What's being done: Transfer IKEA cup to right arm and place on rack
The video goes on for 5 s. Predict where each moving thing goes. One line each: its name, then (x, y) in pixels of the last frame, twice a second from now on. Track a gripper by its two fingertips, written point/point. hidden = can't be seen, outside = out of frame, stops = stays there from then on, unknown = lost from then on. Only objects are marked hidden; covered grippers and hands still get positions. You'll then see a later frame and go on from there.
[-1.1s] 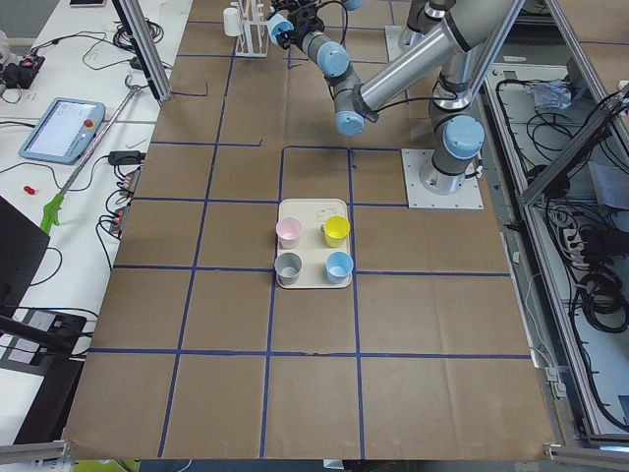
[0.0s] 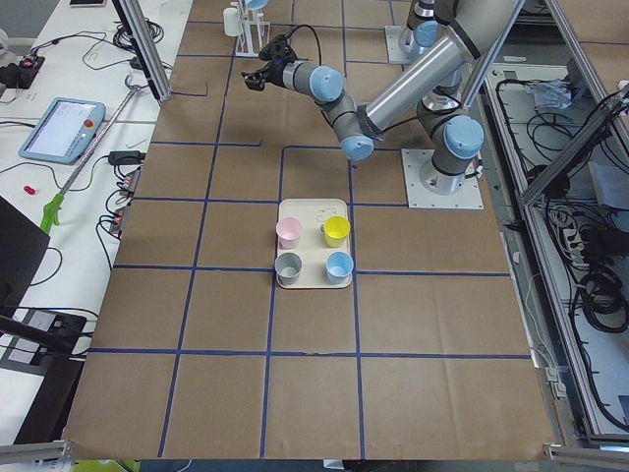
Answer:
light blue cup: (255, 2) hidden hidden hidden hidden hidden (237, 4) stops
robot's left gripper: (248, 71)/(267, 52) (225, 90)/(239, 68) (238, 90)/(245, 67) (280, 88)/(281, 65) (292, 89)/(291, 68) stops

